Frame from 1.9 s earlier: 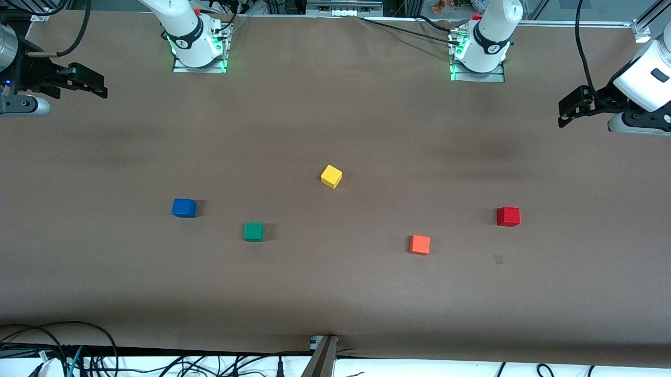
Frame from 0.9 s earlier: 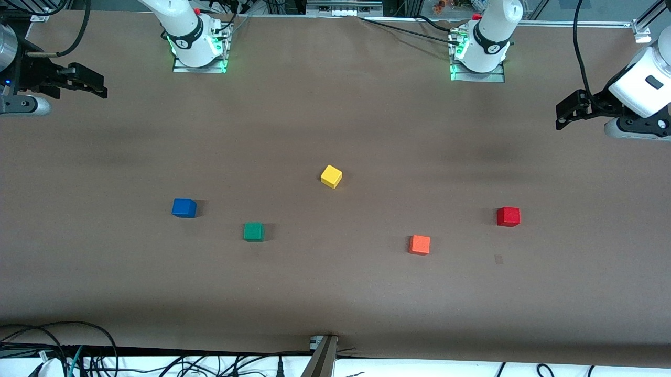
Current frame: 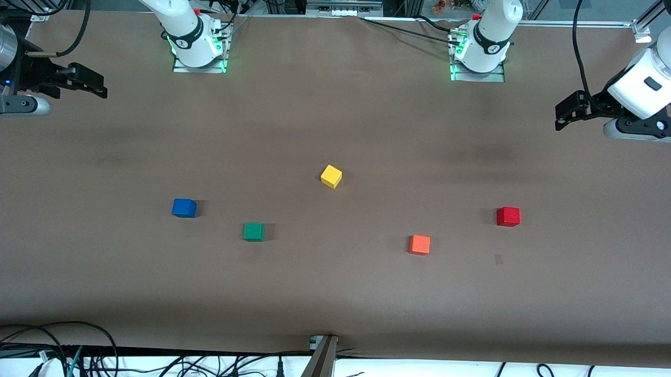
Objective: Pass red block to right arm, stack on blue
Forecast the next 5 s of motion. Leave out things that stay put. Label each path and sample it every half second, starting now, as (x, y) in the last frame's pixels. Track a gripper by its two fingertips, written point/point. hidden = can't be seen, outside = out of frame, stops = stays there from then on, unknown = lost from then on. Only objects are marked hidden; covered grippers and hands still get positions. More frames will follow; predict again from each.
robot's left gripper: (558, 126)/(603, 129) (559, 127)/(604, 130) (558, 127)/(603, 131) (559, 128)/(603, 131) (567, 129)/(612, 131) (564, 129)/(609, 131) (563, 132)/(607, 135) (561, 137)/(604, 140) (568, 146)/(611, 149) (611, 145)/(662, 149) outside

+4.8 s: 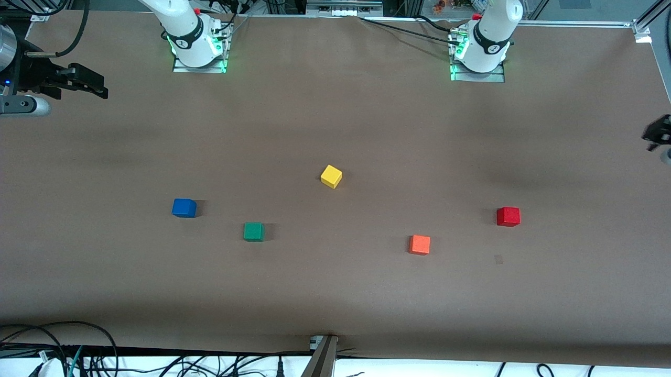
red block: (508, 217) (508, 217) (508, 217) (508, 217) (508, 217) (508, 217) (508, 217) (508, 216) (508, 209) (457, 204) (400, 199)
robot's left gripper: (653, 147)/outside outside (640, 199)/(657, 229) (582, 202)/(589, 231) (541, 203)/(544, 230) (521, 204)/(522, 231) (509, 205)/(510, 232) (507, 206)/(507, 227) (506, 203)/(505, 219) (473, 193)/(468, 210) (409, 186)/(402, 204)
robot's right gripper: (62, 95)/(105, 95) (61, 95)/(104, 95) (62, 97)/(105, 96) (65, 103)/(107, 102) (69, 105)/(111, 103) (70, 105)/(111, 103) (85, 110)/(124, 107) (116, 121)/(152, 116) (156, 137)/(190, 129) (216, 156)/(245, 146) (266, 173)/(287, 168)

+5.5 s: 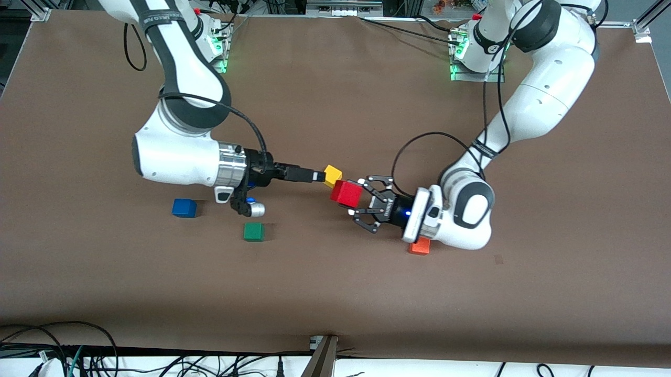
red block: (347, 194) (328, 192) (321, 187) (321, 184) (320, 183) (320, 183) (316, 185) (296, 190) (244, 199) (197, 204) (175, 207)
robot's left gripper: (345, 183)/(339, 203) (323, 178)/(317, 200) (321, 176)/(316, 197) (320, 172)/(314, 194) (319, 171)/(313, 192) (319, 171)/(313, 192) (332, 161)/(320, 197) (406, 177)/(393, 211) (466, 192)/(458, 227) (518, 162)/(516, 203) (515, 118)/(536, 155)
robot's right gripper: (306, 173)/(325, 177) (311, 173)/(327, 180) (305, 179)/(321, 187) (305, 181)/(321, 189) (314, 181)/(328, 186) (318, 182)/(328, 186) (316, 184)/(326, 188) (296, 192)/(309, 194) (226, 204)/(243, 203) (177, 208)/(195, 207) (164, 207)/(182, 207)

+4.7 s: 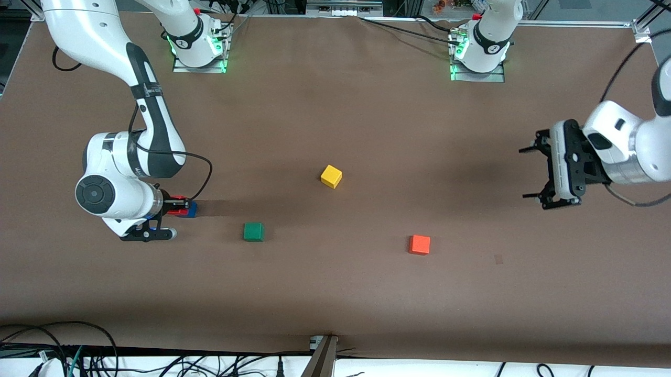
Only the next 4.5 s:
robot's left gripper: (522, 153)/(527, 193) (514, 94)/(547, 126) (573, 122)/(617, 146) (571, 122)/(616, 139) (574, 117)/(618, 119) (575, 116)/(620, 119) (558, 110)/(601, 119) (557, 109)/(600, 119) (556, 108)/(599, 118) (563, 110)/(608, 118)
robot's right gripper: (167, 206)/(185, 206) (166, 208)/(183, 208) (166, 207)/(184, 207) (167, 204)/(185, 204) (166, 203)/(185, 204) (136, 211)/(168, 211) (101, 190)/(139, 188) (84, 155)/(127, 152) (48, 107)/(92, 104) (42, 93)/(86, 91)

